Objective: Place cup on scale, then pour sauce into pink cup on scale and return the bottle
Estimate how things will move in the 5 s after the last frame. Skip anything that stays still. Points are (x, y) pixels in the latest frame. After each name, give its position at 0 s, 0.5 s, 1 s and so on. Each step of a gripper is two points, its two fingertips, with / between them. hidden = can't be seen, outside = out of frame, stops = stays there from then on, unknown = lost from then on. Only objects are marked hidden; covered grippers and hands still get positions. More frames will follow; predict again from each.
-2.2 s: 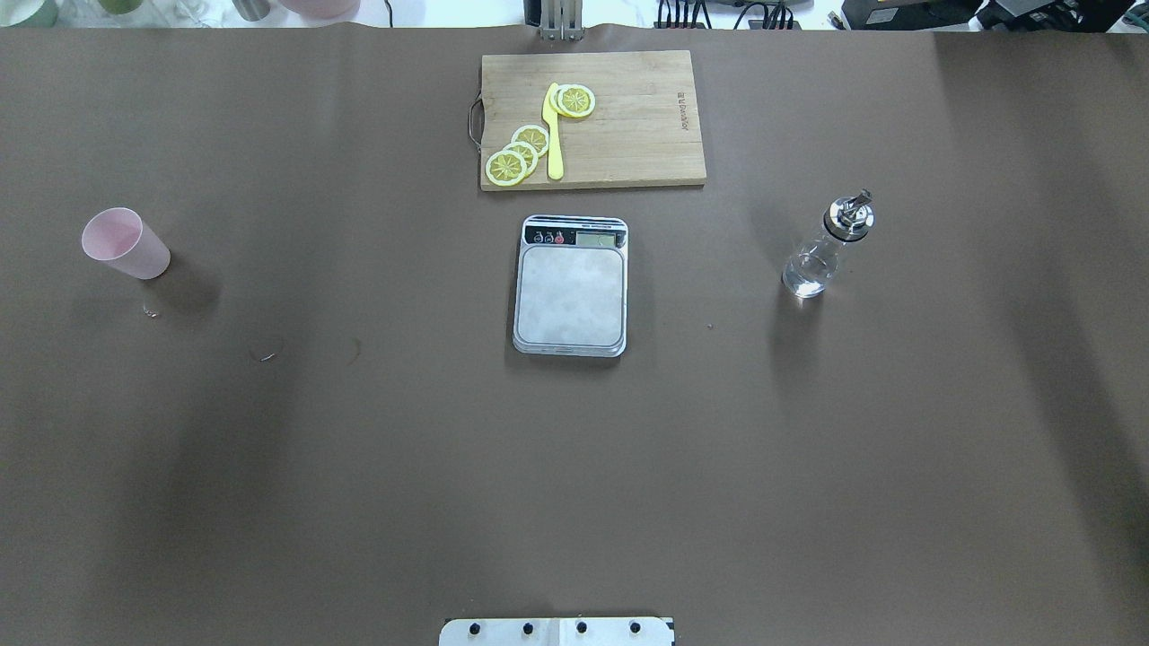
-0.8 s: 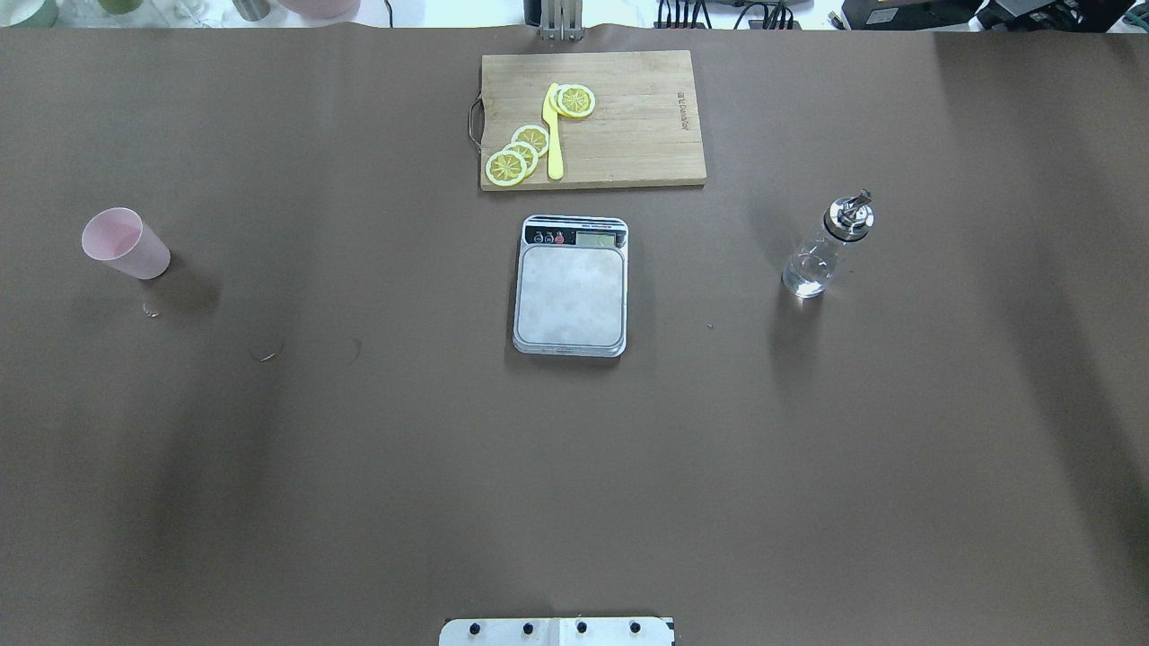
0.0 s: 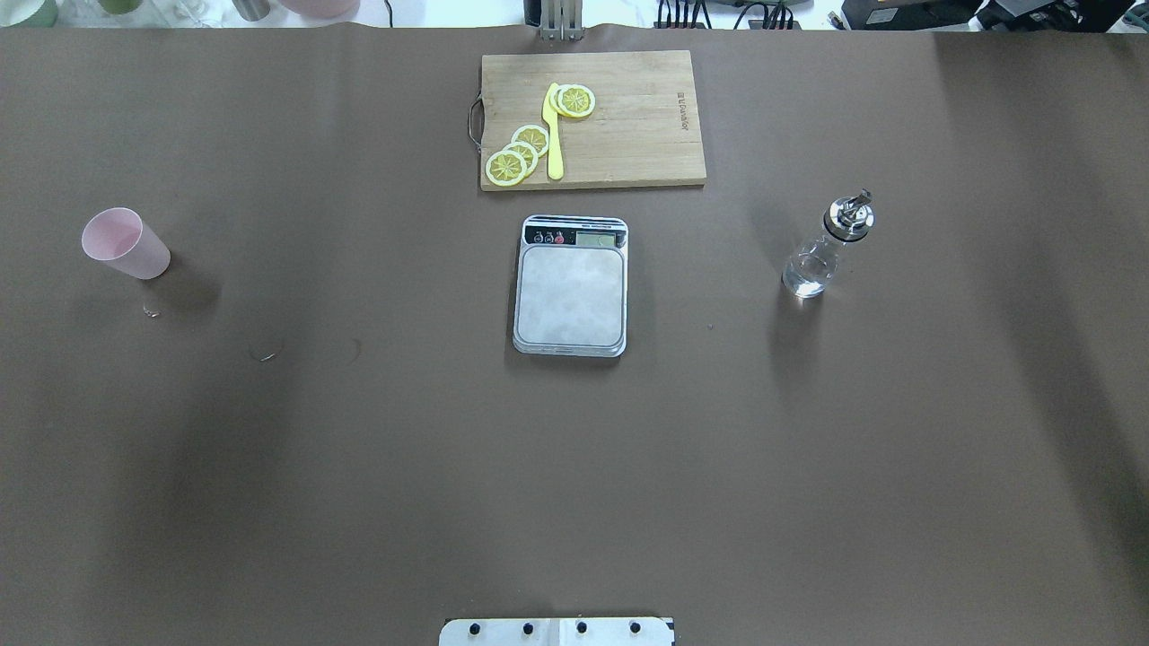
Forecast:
pink plastic cup: (126, 244) (126, 244) (126, 244) (126, 244) (126, 244) (126, 244) (135, 238) (169, 207) (282, 174) (426, 202) (554, 242)
robot's left gripper: outside outside outside outside/(65, 185) (33, 204)/(98, 204) (53, 220)/(115, 221) (98, 235)/(112, 234) (132, 208)/(134, 208) (241, 164)/(243, 163) (424, 221)/(427, 220) (537, 251)/(539, 250)

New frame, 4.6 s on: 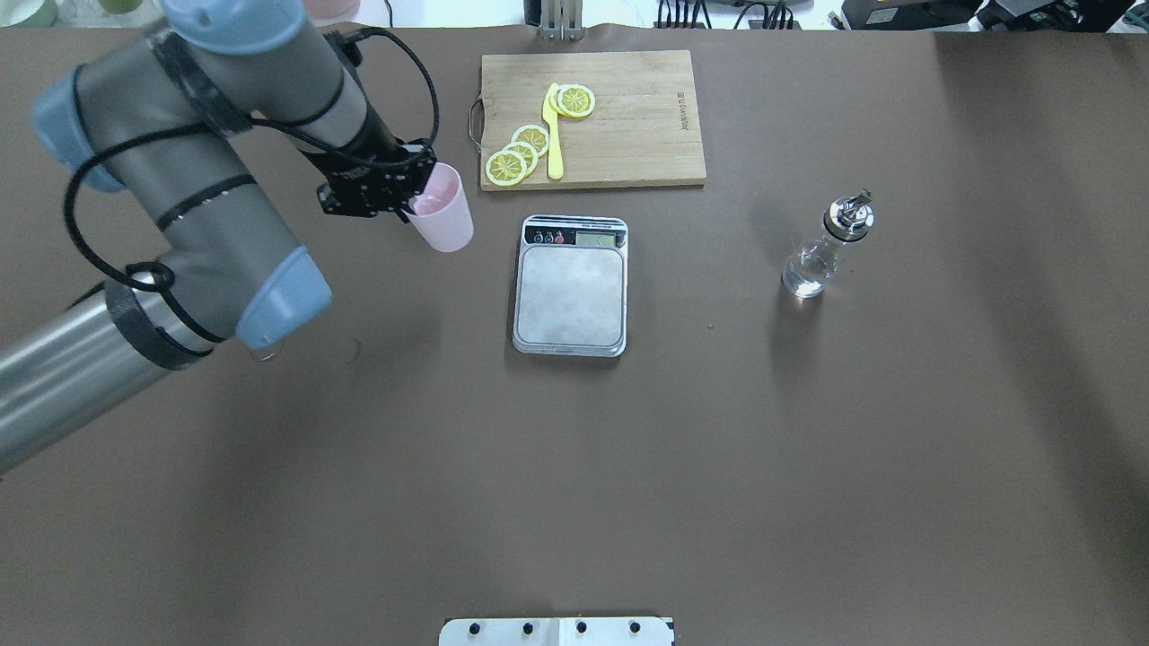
pink plastic cup: (438, 206) (575, 250) (582, 264) (582, 273) stops
robot's left gripper: (464, 234)/(466, 233) (547, 259)/(550, 258) (552, 270)/(554, 269) (554, 283)/(556, 282) (535, 271)/(569, 254) (457, 244)/(526, 211) (397, 229)/(469, 201) (371, 229)/(444, 207) (365, 229)/(439, 208) (360, 224)/(433, 203) (360, 223)/(432, 202)
robot's right gripper: outside outside outside outside (1135, 150)/outside (1076, 146)/outside (962, 228)/(1041, 206) (884, 287)/(957, 262) (870, 302)/(934, 278) (840, 293)/(899, 270) (816, 279)/(874, 256)

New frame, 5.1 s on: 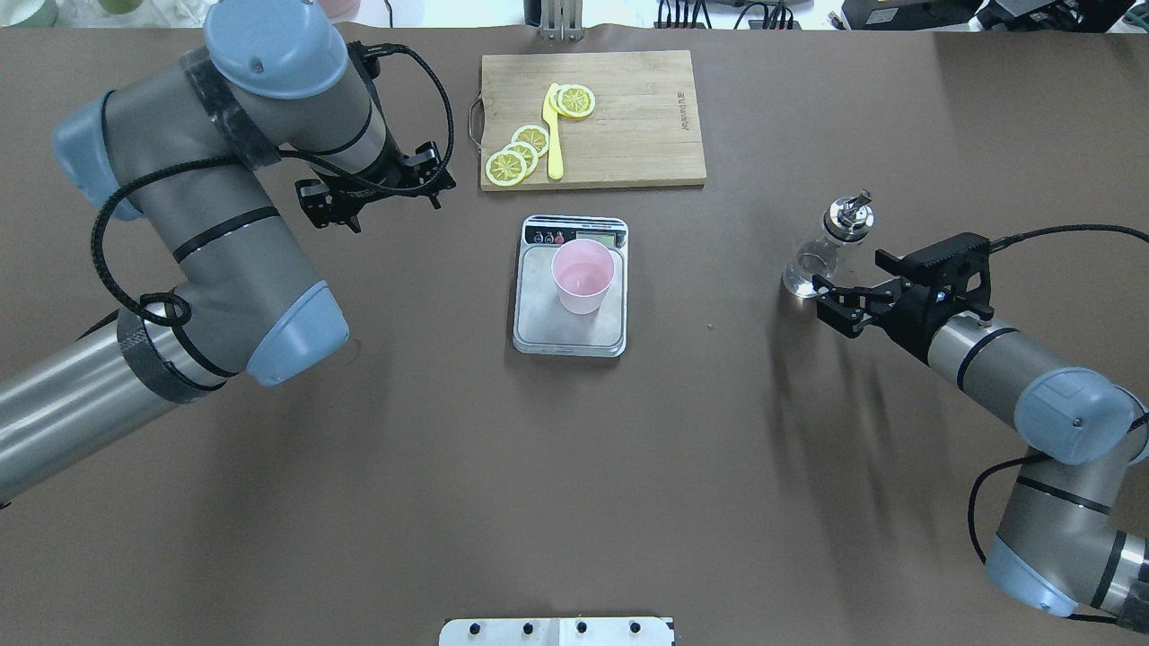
glass bottle with metal spout: (826, 248) (826, 248) (825, 238) (823, 227) (822, 215) (805, 181) (756, 167) (755, 184) (754, 201) (750, 210) (723, 198)
robot's left gripper: (360, 223)/(432, 202) (360, 223)/(432, 202) (359, 224)/(431, 203) (357, 221)/(429, 200) (354, 217)/(426, 197) (293, 176)/(368, 163) (152, 126)/(235, 129) (89, 112)/(174, 122) (59, 106)/(145, 121) (56, 118)/(137, 133) (55, 119)/(134, 133)
robot's right gripper: (814, 278)/(871, 254) (804, 266)/(860, 242) (800, 252)/(853, 231) (793, 239)/(838, 220) (791, 209)/(833, 190) (787, 171)/(831, 143) (739, 165)/(781, 131) (721, 193)/(753, 156) (727, 213)/(745, 178) (725, 215)/(736, 182) (703, 202)/(708, 168)

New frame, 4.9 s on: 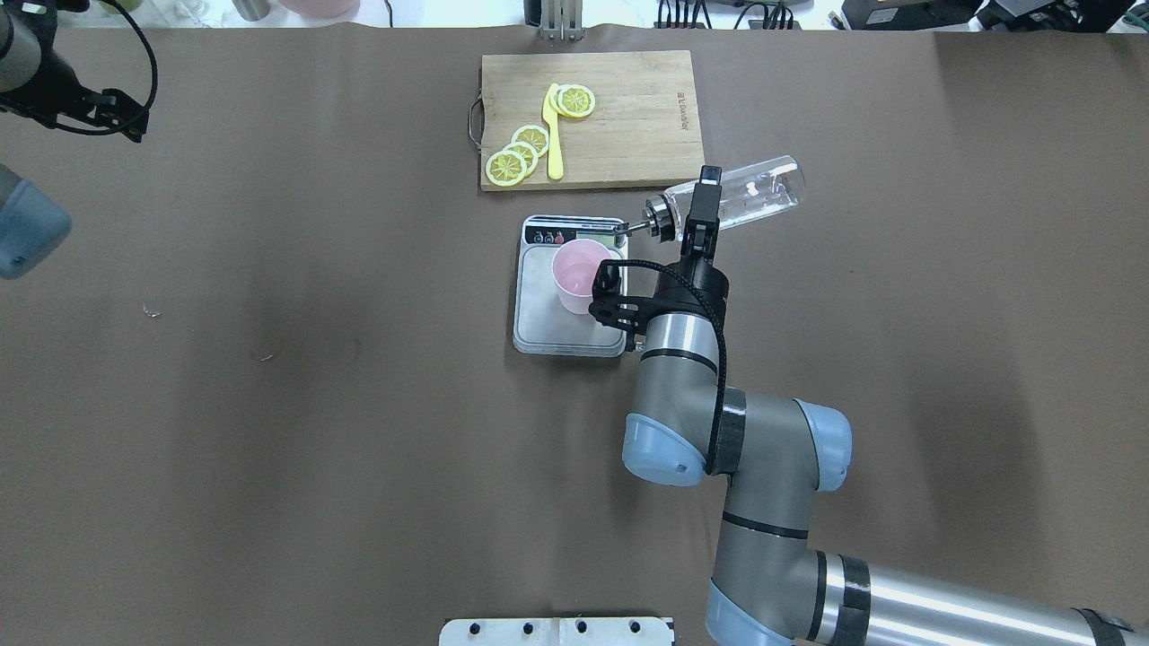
glass bottle with metal spout: (724, 199) (719, 191) (715, 195) (711, 200) (708, 203) (785, 203) (870, 223) (933, 240) (940, 245) (942, 250) (941, 256)
robot's left gripper: (56, 119)/(135, 133) (54, 120)/(133, 134) (53, 121)/(133, 134) (56, 117)/(135, 130) (57, 110)/(137, 124) (59, 94)/(140, 108) (62, 85)/(143, 100) (65, 77)/(147, 92) stops
robot's right gripper: (705, 203)/(710, 170) (702, 192)/(701, 160) (701, 192)/(699, 162) (690, 201)/(702, 169) (701, 197)/(733, 164) (780, 195)/(830, 167) (863, 224)/(918, 209) (906, 222)/(956, 216) (913, 227)/(962, 222) (914, 232)/(963, 227) (913, 240)/(961, 234)

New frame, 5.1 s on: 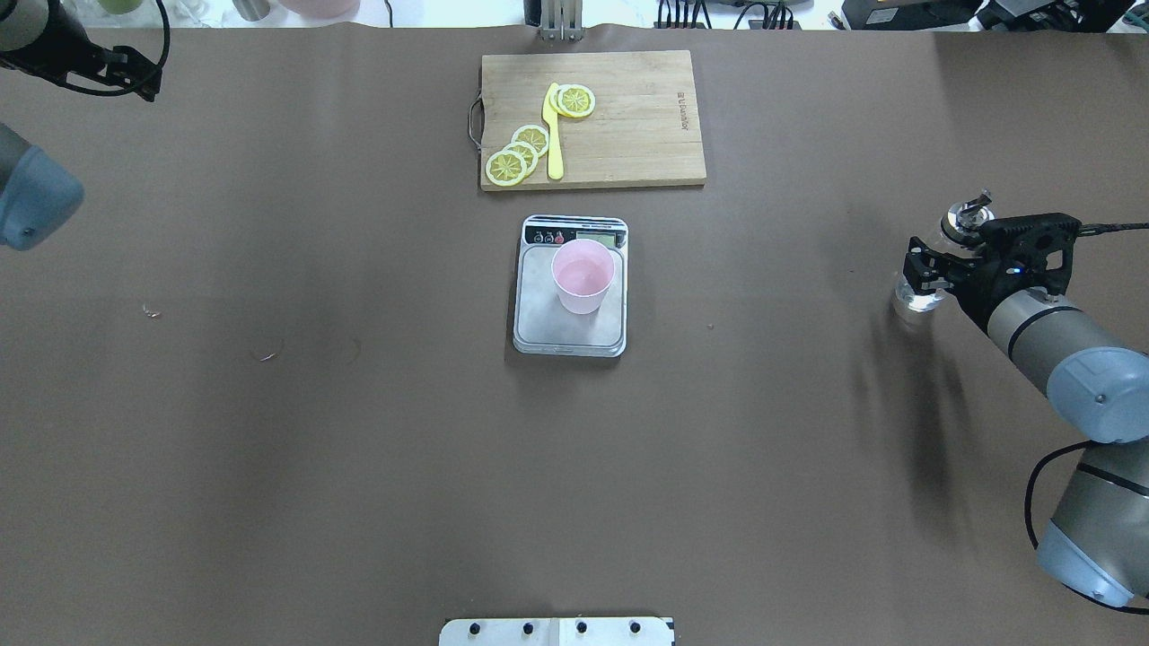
robot's left gripper: (66, 77)/(148, 92) (65, 78)/(147, 93) (64, 80)/(146, 95) (63, 82)/(144, 97) (60, 81)/(142, 97) (57, 84)/(139, 100) (57, 84)/(139, 100) (9, 67)/(93, 78) outside outside outside
robot's right gripper: (912, 240)/(961, 235) (911, 243)/(959, 237) (908, 244)/(964, 237) (924, 251)/(994, 245) (944, 272)/(1014, 267) (1012, 232)/(1082, 227) (1110, 95)/outside outside outside outside outside

